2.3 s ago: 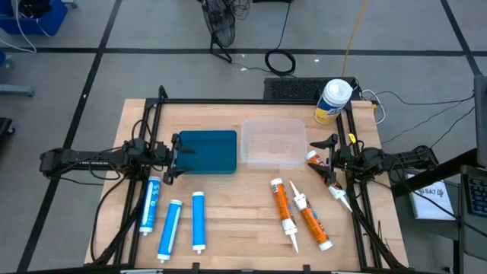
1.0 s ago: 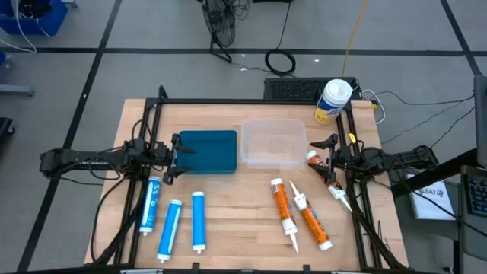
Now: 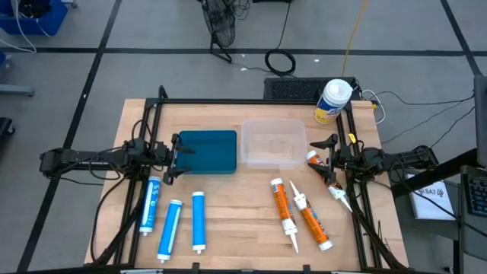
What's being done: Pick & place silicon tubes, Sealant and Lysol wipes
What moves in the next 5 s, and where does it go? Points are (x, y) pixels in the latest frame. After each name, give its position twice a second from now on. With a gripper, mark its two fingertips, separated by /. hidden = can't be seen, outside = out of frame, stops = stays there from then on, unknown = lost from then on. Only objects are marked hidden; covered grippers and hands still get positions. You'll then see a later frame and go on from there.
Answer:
robot's right gripper: (307, 164)/(309, 146) (309, 162)/(310, 144) (313, 149)/(315, 135) (314, 149)/(314, 137) (301, 155)/(312, 142) (323, 169)/(336, 158) (316, 175)/(328, 165) (317, 182)/(329, 175) (321, 182)/(329, 177) (315, 182)/(322, 178) (317, 183)/(324, 179)

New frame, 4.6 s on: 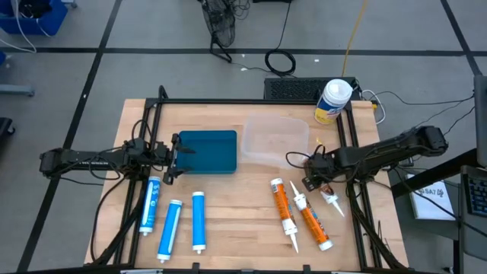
orange sealant tube: (321, 183) (321, 175) (322, 168) (307, 170) (284, 179) (264, 184) (259, 186) (257, 186) (248, 189) (239, 193) (239, 193)
robot's left gripper: (197, 153)/(195, 169) (197, 153)/(195, 169) (197, 153)/(195, 169) (197, 153)/(195, 169) (197, 153)/(195, 169) (197, 153)/(195, 169) (198, 153)/(194, 167) (197, 162)/(190, 177) (224, 179)/(219, 197) (247, 186)/(242, 204) (250, 187)/(245, 205)
robot's right gripper: (313, 182)/(320, 178) (320, 178)/(328, 174) (317, 166)/(325, 163) (305, 157)/(311, 152) (272, 179)/(275, 169) (252, 187)/(254, 176) (248, 195)/(248, 184) (248, 193)/(247, 181) (238, 196)/(237, 184) (231, 201)/(231, 190) (231, 202)/(231, 190)

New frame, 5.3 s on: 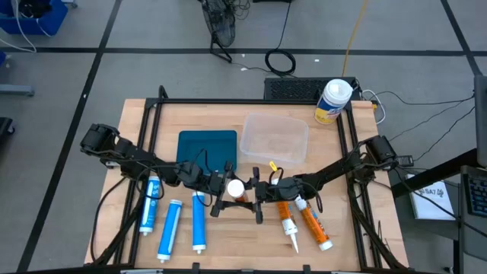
orange sealant tube: (239, 193) (239, 194) (240, 196) (239, 198) (239, 199) (231, 186) (211, 152) (201, 139) (199, 135) (194, 137) (195, 138)
robot's left gripper: (250, 187)/(245, 205) (250, 188)/(245, 206) (250, 188)/(245, 207) (249, 190)/(244, 208) (247, 197)/(243, 210) (240, 191)/(237, 203) (210, 135)/(214, 145) (206, 130)/(209, 140) (205, 125)/(207, 135) (201, 130)/(202, 140) (203, 132)/(203, 142)
robot's right gripper: (231, 202)/(231, 190) (233, 206)/(232, 194) (233, 206)/(232, 194) (233, 207)/(232, 195) (233, 206)/(232, 195) (233, 208)/(232, 192) (233, 204)/(234, 188) (243, 193)/(244, 177) (245, 194)/(246, 178) stops

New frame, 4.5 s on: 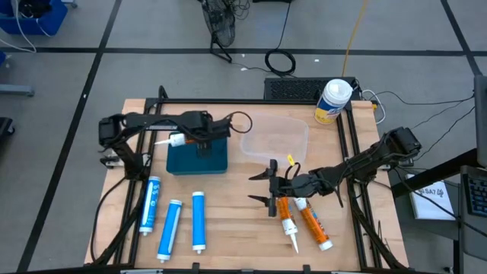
robot's left gripper: (201, 130)/(202, 140) (203, 132)/(203, 142) (203, 133)/(203, 143) (203, 131)/(203, 144) (204, 127)/(206, 141) (208, 138)/(205, 156) (210, 155)/(206, 172) (211, 162)/(206, 178) stops
robot's right gripper: (247, 194)/(248, 179) (247, 194)/(248, 179) (247, 194)/(248, 179) (247, 194)/(248, 179) (247, 197)/(248, 181) (260, 229)/(257, 212) (279, 219)/(282, 204) (308, 216)/(317, 207) (312, 224)/(321, 216) (309, 225)/(318, 217) (310, 209)/(320, 201)

